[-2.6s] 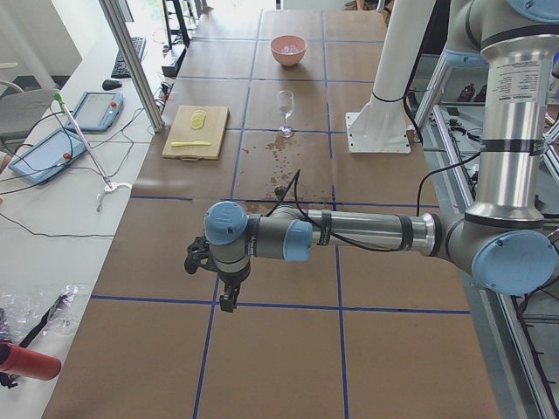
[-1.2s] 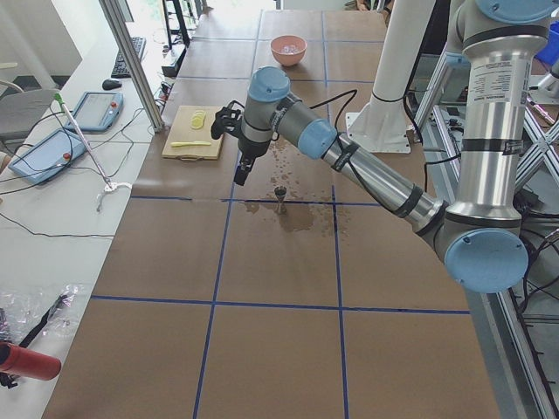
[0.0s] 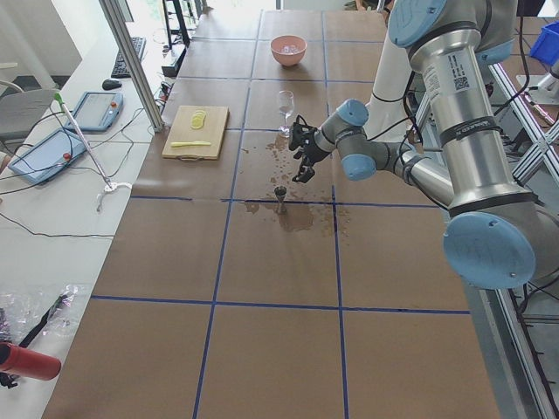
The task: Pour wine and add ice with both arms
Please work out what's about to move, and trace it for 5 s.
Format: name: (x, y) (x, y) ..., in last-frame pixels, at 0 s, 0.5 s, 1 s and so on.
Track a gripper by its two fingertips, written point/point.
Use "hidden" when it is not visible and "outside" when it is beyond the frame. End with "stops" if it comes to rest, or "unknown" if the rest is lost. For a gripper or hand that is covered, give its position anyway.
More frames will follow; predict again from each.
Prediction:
steel jigger: (280, 199) (280, 199) (280, 199) (280, 199) (280, 199) (280, 199) (279, 198) (279, 197) (278, 195) (270, 182) (263, 168)
robot's left gripper: (298, 182)/(298, 162) (301, 197)/(301, 178) (295, 207)/(294, 188) (287, 209)/(286, 191) (283, 209)/(281, 193) (280, 209)/(279, 195) (278, 209)/(277, 197) (277, 207)/(276, 198) (275, 200)/(275, 196) (268, 188)/(267, 184) (259, 174)/(259, 170)
robot's right gripper: outside (269, 1)/outside (267, 6)/(270, 1) (270, 14)/(274, 9) (271, 19)/(276, 13) (272, 22)/(277, 17) (273, 23)/(277, 17) (273, 23)/(277, 18) (274, 24)/(278, 18) (277, 24)/(280, 19) (281, 31)/(283, 24)

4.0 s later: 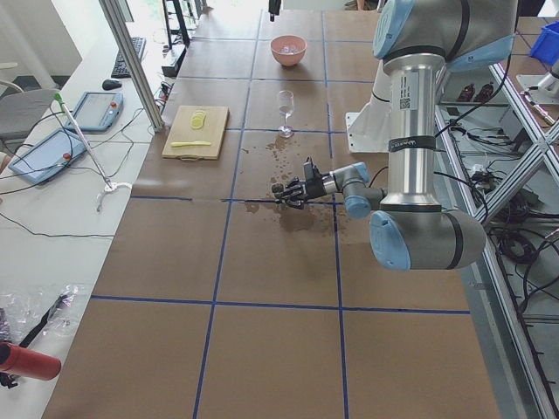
steel jigger: (278, 196) (271, 182) (263, 168) (253, 153) (242, 137) (243, 118) (252, 108) (262, 102) (270, 99) (276, 98) (278, 97)
robot's left gripper: (275, 200)/(275, 196) (268, 188)/(268, 184) (259, 175)/(259, 170) (248, 160)/(248, 156) (236, 142)/(237, 139) (237, 123)/(239, 120) (246, 107)/(249, 105) (259, 105)/(261, 102) (268, 103)/(271, 101) (272, 102)/(275, 100) (272, 100)/(275, 100)
robot's right gripper: (274, 24)/(278, 18) (277, 24)/(280, 18) (281, 31)/(283, 24) (286, 38)/(287, 30) (287, 42)/(289, 34) (286, 44)/(287, 36) stops

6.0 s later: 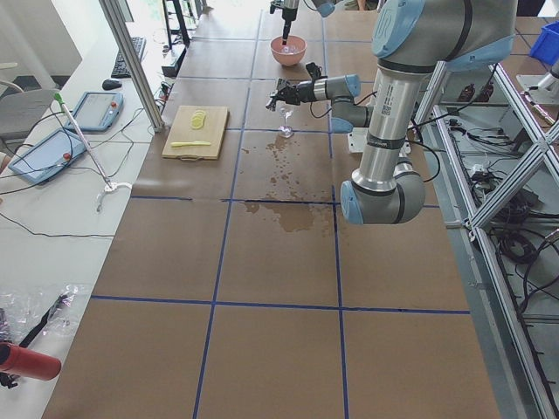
steel jigger: (276, 95) (276, 94) (275, 93) (276, 92) (277, 90) (277, 90) (278, 89) (277, 91) (274, 99) (272, 107) (271, 111)
robot's left gripper: (271, 97)/(273, 99) (269, 95)/(271, 99) (268, 94)/(270, 98) (269, 93)/(271, 98) (272, 92)/(273, 96) (272, 88)/(274, 91) (274, 90)/(276, 91) (269, 94)/(271, 93) (263, 105)/(266, 104) (266, 113)/(269, 111) (266, 116)/(268, 114)

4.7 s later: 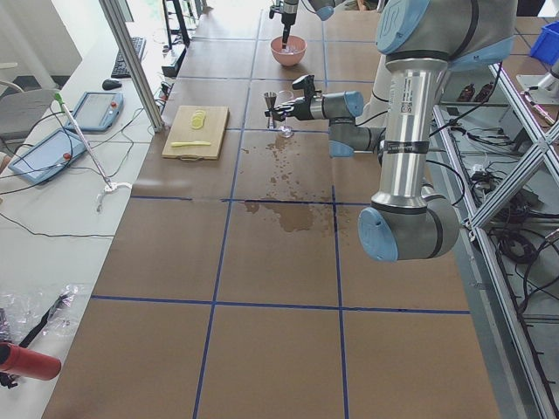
steel jigger: (271, 110) (271, 112) (271, 121) (272, 135) (272, 145) (271, 156) (271, 165) (272, 181) (274, 187) (275, 191) (277, 193)
clear ice cube: (287, 51) (287, 51) (287, 51) (287, 51) (286, 48) (285, 45) (283, 41) (280, 33) (277, 28) (274, 24) (273, 23)
robot's left gripper: (266, 114)/(268, 112) (266, 116)/(268, 114) (267, 125)/(270, 123) (269, 139)/(271, 136) (269, 150)/(272, 147) (269, 159)/(271, 156) (268, 174)/(269, 170) (270, 188)/(271, 184) (272, 197)/(273, 193) stops
robot's right gripper: (284, 50)/(286, 42) (286, 52)/(288, 44) (288, 54)/(289, 46) (288, 55)/(290, 48) (289, 53)/(289, 51) (287, 50)/(288, 48) (283, 42)/(283, 40) (280, 34)/(281, 33) (277, 27)/(277, 26) stops

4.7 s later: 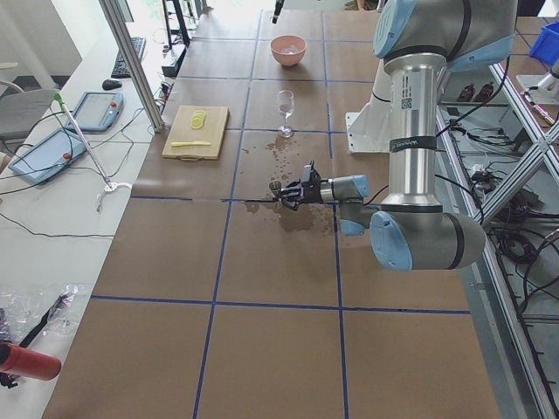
clear ice cube: (273, 23) (273, 23) (273, 23) (273, 23) (272, 22) (270, 21) (270, 26) (273, 36) (278, 54) (280, 75) (283, 85)
robot's left gripper: (273, 199)/(274, 195) (274, 199)/(275, 195) (274, 200)/(275, 195) (274, 201)/(276, 194) (278, 206)/(283, 189) (283, 209)/(289, 192) (290, 214)/(297, 196) (300, 217)/(307, 198) (311, 214)/(319, 194) (318, 213)/(326, 193) (319, 209)/(327, 188)
robot's right gripper: (275, 25)/(275, 24) (274, 25)/(274, 24) (274, 25)/(274, 24) (274, 25)/(274, 24) (273, 24)/(273, 23) (271, 23)/(271, 23) (271, 27)/(271, 27) (273, 37)/(273, 37) (279, 55)/(279, 56) (280, 77)/(280, 77) (285, 92)/(285, 92)

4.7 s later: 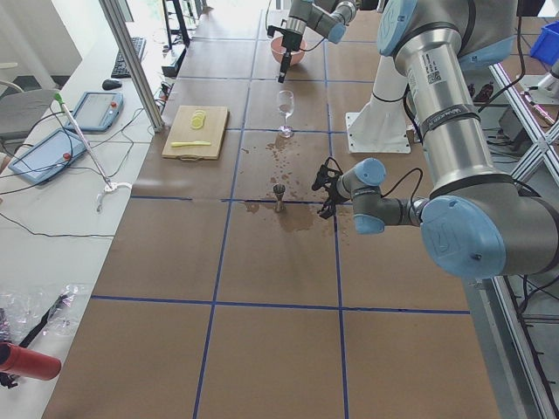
clear ice cube: (280, 82) (284, 87) (288, 92) (288, 99) (286, 106) stops
robot's left gripper: (319, 213)/(327, 192) (320, 207)/(327, 186) (319, 207)/(327, 186) (320, 205)/(327, 184) (321, 202)/(328, 180) (326, 192)/(332, 169) (332, 191)/(337, 169) (318, 197)/(326, 175) (283, 202)/(295, 183) (243, 219)/(259, 201) (225, 244)/(239, 221)
robot's right gripper: (281, 84)/(281, 84) (286, 93)/(286, 93) (289, 94)/(290, 94) (291, 95)/(292, 95) (291, 93)/(293, 93) (289, 85)/(293, 85) (280, 64)/(285, 64) (269, 55)/(273, 52) (264, 49)/(266, 42) (258, 41)/(258, 32) (251, 28)/(251, 19)

